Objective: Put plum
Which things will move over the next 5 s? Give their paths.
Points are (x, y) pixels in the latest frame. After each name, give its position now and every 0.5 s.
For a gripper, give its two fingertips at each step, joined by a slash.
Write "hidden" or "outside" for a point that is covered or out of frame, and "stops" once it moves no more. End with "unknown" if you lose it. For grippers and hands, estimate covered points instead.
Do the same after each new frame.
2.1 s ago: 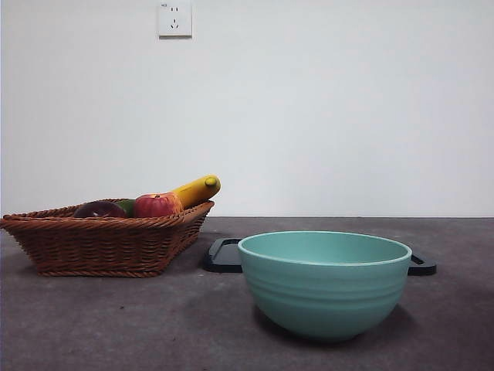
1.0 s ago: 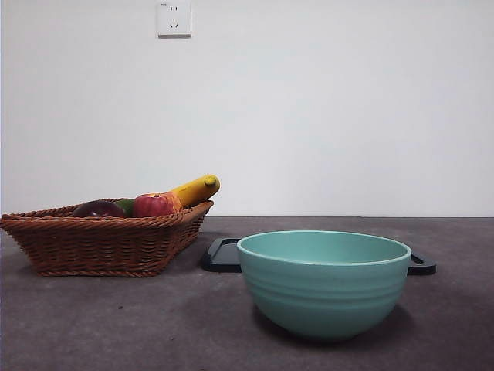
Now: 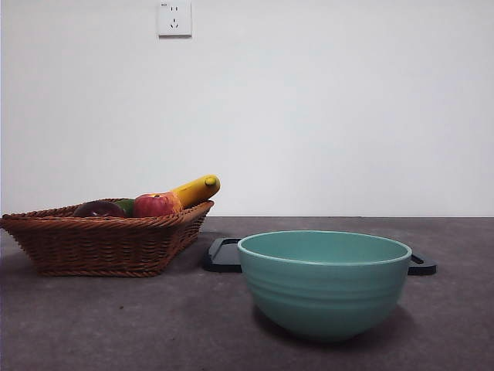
dark purple plum: (99, 223) (99, 223) (99, 223) (99, 223) (99, 223) (99, 223) (98, 223) (107, 207) (188, 91) (284, 174) (315, 262)
left black gripper: outside (6, 47)/(15, 40) (1, 60)/(32, 21) (0, 50)/(43, 6) (20, 45)/(74, 6) (62, 129)/(116, 108) (76, 212)/(129, 206) (87, 213)/(135, 206) (166, 105)/(216, 79) (261, 180)/(319, 168) (299, 263)/(358, 264)
right black gripper: outside (469, 14)/(479, 22) (455, 2)/(484, 40) (459, 0)/(490, 50) stops

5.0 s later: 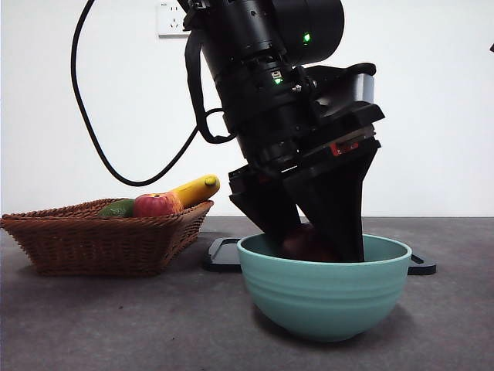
dark purple plum: (316, 264) (324, 272) (326, 273) (326, 273) (326, 273) (326, 273) (326, 273) (326, 273) (326, 273) (326, 273) (319, 255)
teal bowl: (324, 284) (324, 284) (324, 284) (324, 284) (324, 284) (324, 284) (324, 284) (324, 284) (324, 284) (324, 284) (317, 265)
left black gripper: (299, 266)/(359, 267) (307, 266)/(368, 269) (308, 201)/(368, 192) (146, 40)/(203, 35) (53, 66)/(96, 13) (45, 98)/(78, 10) (46, 95)/(79, 3) stops
right black gripper: (459, 0)/(490, 50) (459, 0)/(490, 50) (459, 0)/(490, 50) (459, 0)/(490, 50) (459, 0)/(490, 50) (459, 0)/(490, 52) (456, 4)/(488, 59) (390, 96)/(448, 149) (367, 207)/(418, 230) (364, 247)/(398, 252) (360, 243)/(382, 241)

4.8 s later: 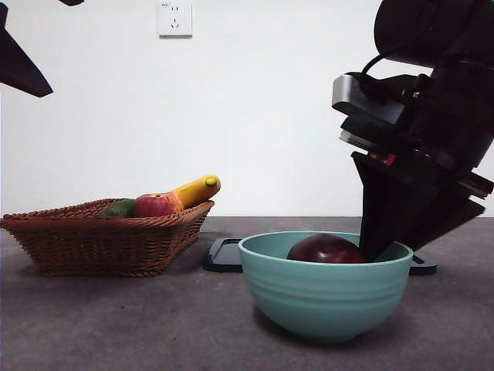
dark purple plum: (326, 273) (311, 233) (304, 197) (305, 187) (301, 208) (300, 225) stops
teal bowl: (324, 284) (309, 242) (302, 205) (303, 192) (299, 212) (298, 231) stops
left black gripper: (48, 94)/(79, 3) (48, 94)/(79, 3) (48, 94)/(79, 3) (48, 94)/(79, 3) (47, 95)/(79, 3) (46, 95)/(79, 4) (47, 95)/(79, 4) (48, 94)/(80, 3) (57, 90)/(87, 2) (64, 87)/(92, 1) (64, 87)/(92, 1)
right black gripper: (366, 260)/(390, 258) (352, 222)/(371, 220) (344, 189)/(358, 188) (341, 180)/(351, 180) (334, 203)/(342, 203) (331, 222)/(342, 226) (326, 213)/(343, 220) (334, 147)/(357, 155) (365, 47)/(390, 59) (409, 6)/(432, 29) (442, 19)/(463, 49)

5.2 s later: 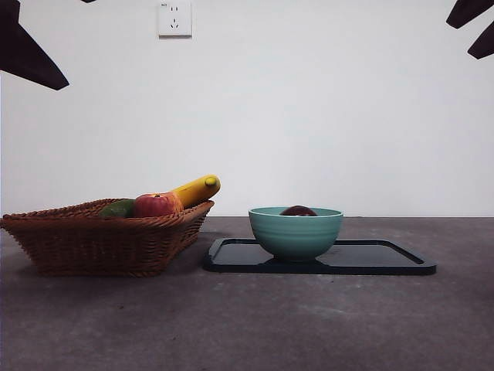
dark purple plum: (298, 226) (298, 226) (298, 226) (298, 226) (298, 226) (298, 226) (298, 226) (298, 226) (274, 170) (215, 31) (119, 29)
left black gripper: (64, 87)/(92, 1) (64, 87)/(92, 1) (66, 86)/(93, 0) (121, 52)/(146, 0) (208, 54)/(249, 8) (267, 147)/(310, 128) (279, 208)/(324, 203) (283, 226)/(324, 223) (258, 172)/(296, 170) (197, 32)/(237, 31) (99, 32)/(143, 21)

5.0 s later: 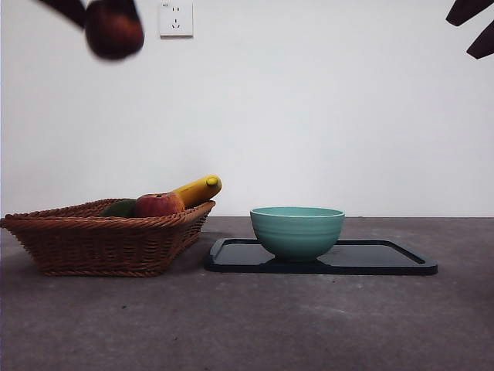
dark purple plum: (114, 31) (94, 174) (99, 223) (104, 223) stops
teal bowl: (296, 233) (296, 233) (296, 233) (296, 233) (296, 233) (296, 233) (296, 233) (296, 233) (296, 233) (298, 232) (303, 189)
left black gripper: (94, 34)/(138, 22) (74, 175)/(117, 167) (87, 222)/(127, 217) (88, 135)/(137, 114) (42, 64)/(71, 22) (26, 50)/(47, 0) stops
right black gripper: (452, 23)/(472, 56) (452, 24)/(472, 56) (451, 24)/(471, 56) (446, 21)/(467, 53) (443, 19)/(464, 51) (442, 19)/(463, 50) (419, 8)/(449, 40) (356, 59)/(388, 78) (331, 167)/(363, 177) (330, 211)/(351, 216) (340, 177)/(349, 178)

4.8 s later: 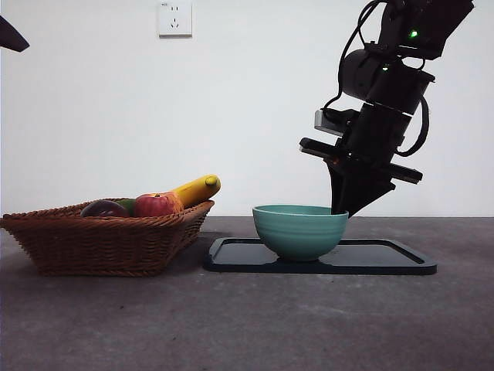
teal bowl: (300, 232) (308, 119) (329, 129) (326, 216) (322, 269) (322, 284) stops
left black gripper: (25, 49)/(47, 0) (25, 49)/(47, 0) (25, 49)/(47, 0) (25, 50)/(46, 0) (23, 51)/(45, 0) (23, 51)/(45, 0) (23, 51)/(45, 0) (22, 52)/(43, 0) (20, 53)/(42, 0) (28, 30)/(46, 0) (32, 19)/(42, 3)
right black gripper: (336, 219)/(345, 220) (346, 107)/(356, 108) (372, 107)/(389, 108) (369, 193)/(387, 190) (364, 247)/(383, 243) (348, 254)/(387, 251) (344, 81)/(384, 96) outside outside outside outside

